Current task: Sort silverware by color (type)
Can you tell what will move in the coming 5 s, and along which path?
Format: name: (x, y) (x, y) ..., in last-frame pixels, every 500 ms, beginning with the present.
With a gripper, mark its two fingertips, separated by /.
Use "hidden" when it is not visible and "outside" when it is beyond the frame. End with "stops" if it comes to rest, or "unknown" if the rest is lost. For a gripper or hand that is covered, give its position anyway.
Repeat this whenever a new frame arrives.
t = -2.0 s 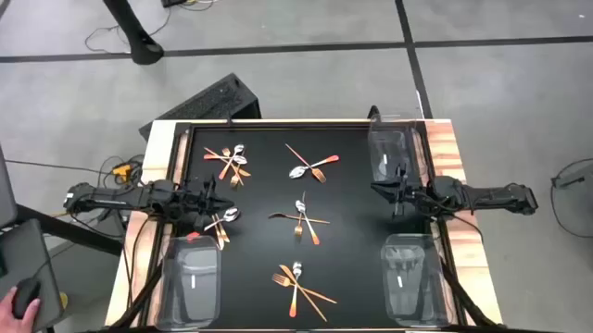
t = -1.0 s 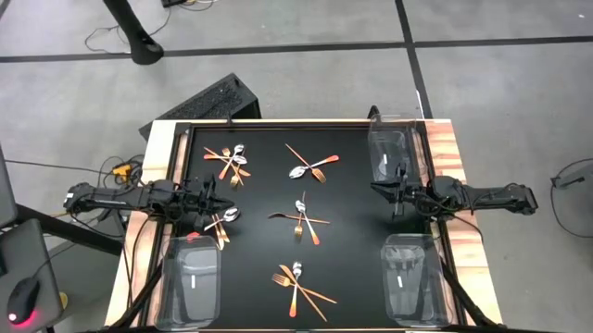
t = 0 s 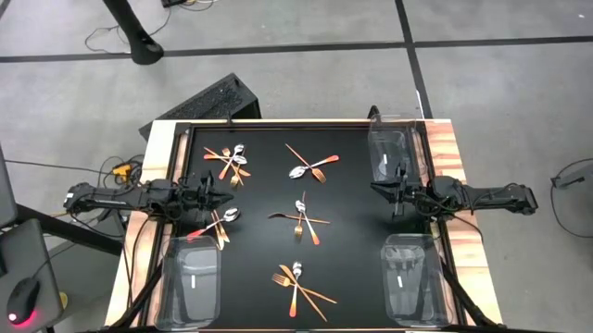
robot's left gripper: (233, 197)/(233, 197) (232, 183)/(232, 183) (231, 178)/(231, 179) (232, 169)/(235, 174) (233, 165)/(236, 169) (236, 170)/(239, 174) stops
robot's right gripper: (371, 187)/(371, 184) (373, 183)/(373, 180) (371, 167)/(373, 164) (351, 152)/(359, 145) (334, 154)/(341, 145) (326, 155)/(333, 146) (319, 159)/(325, 150) (316, 162)/(321, 153) (315, 160)/(320, 151) (312, 155)/(317, 147) (311, 163)/(315, 154)

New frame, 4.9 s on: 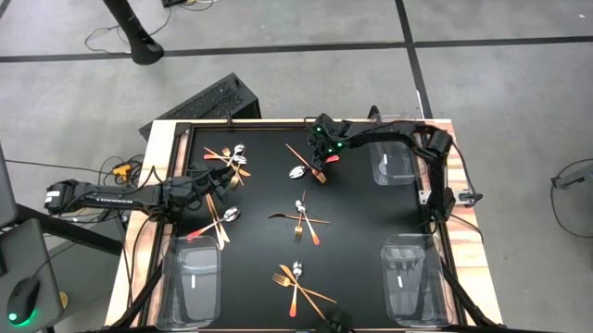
silver spoon with red handle: (312, 166) (315, 166) (315, 166) (317, 159) (335, 148) (371, 149) (385, 154) stops
robot's right gripper: (309, 162)/(314, 154) (316, 159)/(320, 149) (325, 169)/(329, 160) (328, 167)/(328, 166) (343, 156)/(343, 156) (391, 140)/(391, 140) (400, 162)/(400, 162) (394, 162)/(399, 159) (386, 163)/(396, 158) (366, 148)/(375, 141) (323, 169)/(330, 161)

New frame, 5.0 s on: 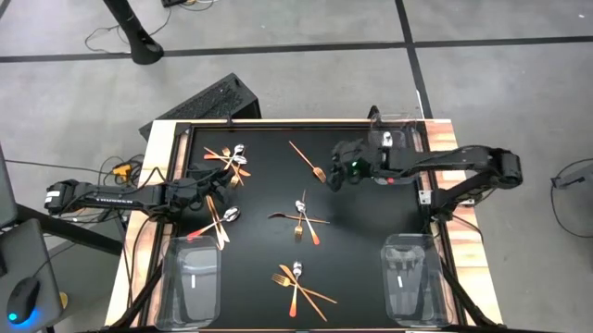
gold fork: (309, 164) (309, 164) (309, 164) (309, 164) (309, 164) (309, 164) (312, 165) (315, 166) (333, 172) (363, 197) (390, 236)
robot's right gripper: (323, 169)/(330, 161) (298, 179)/(303, 171) (288, 183)/(293, 177) (298, 175)/(304, 169) (306, 170)/(311, 164) (310, 170)/(315, 165) (316, 173)/(318, 170) (324, 175)/(325, 175) (336, 171)/(336, 171) (373, 209)/(373, 209) (406, 251)/(406, 251)

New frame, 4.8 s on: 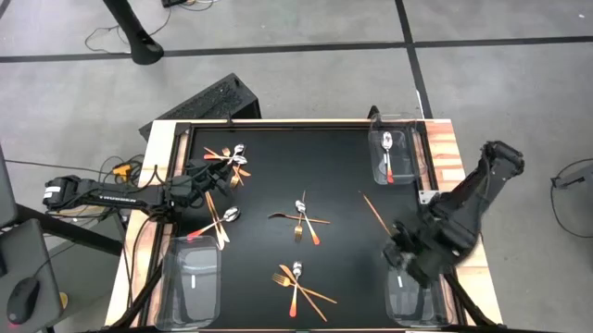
gold fork: (385, 227) (398, 250) (404, 265) (405, 274) (406, 284) stops
robot's left gripper: (229, 161)/(233, 164) (234, 167)/(237, 170) (234, 167)/(238, 170) (234, 167)/(238, 170) (235, 168)/(238, 171) (238, 175)/(241, 178) (239, 190)/(242, 194) (237, 203)/(239, 207) (233, 199)/(236, 202) (221, 198)/(226, 201) (213, 206)/(219, 209)
robot's right gripper: (394, 238)/(394, 238) (412, 260)/(412, 260) (420, 285)/(421, 285) (420, 284)/(421, 283) (391, 261)/(395, 257) (355, 239)/(358, 234) (323, 238)/(325, 233) (296, 228)/(298, 221) (279, 224)/(282, 217) (279, 217)/(283, 209) (281, 218)/(284, 210)

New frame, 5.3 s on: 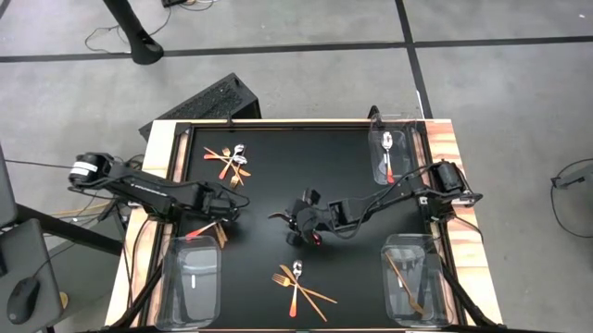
gold knife: (215, 224) (215, 221) (237, 216) (259, 211) (279, 211) (296, 228) (296, 232) (277, 225) (252, 221) (225, 236) (200, 262)
robot's left gripper: (211, 207)/(217, 210) (227, 207)/(230, 209) (239, 204)/(239, 205) (267, 195)/(267, 196) (288, 212)/(288, 213) (302, 234)/(302, 234) (297, 233)/(297, 234) (276, 222)/(276, 223) (255, 228)/(255, 229) (223, 235)/(223, 235) (208, 263)/(208, 263)
robot's right gripper: (283, 219)/(286, 211) (284, 220)/(287, 212) (286, 221)/(290, 214) (300, 214)/(305, 207) (308, 223)/(311, 218) (318, 228)/(321, 224) (317, 231)/(319, 228) (301, 230)/(303, 223) (283, 229)/(286, 219) (284, 228)/(287, 219) (284, 224)/(288, 215)

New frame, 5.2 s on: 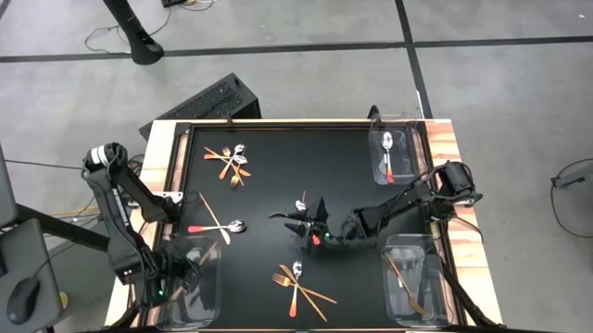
gold knife: (190, 273) (193, 279) (201, 283) stops
robot's left gripper: (198, 265)/(198, 265) (195, 260)/(197, 262) (201, 249)/(207, 255) (240, 233)/(244, 242) (253, 217)/(256, 227) (257, 201)/(260, 209) (263, 187)/(264, 195) (262, 177)/(264, 185) (250, 160)/(254, 167) (233, 158)/(238, 162) (225, 163)/(231, 167)
robot's right gripper: (284, 224)/(288, 215) (285, 225)/(288, 216) (286, 231)/(289, 222) (293, 252)/(294, 242) (306, 234)/(310, 226) (303, 214)/(307, 209) (302, 213)/(306, 208) (304, 210)/(307, 207) (297, 190)/(300, 187) (299, 167)/(302, 164) (300, 163)/(303, 160)

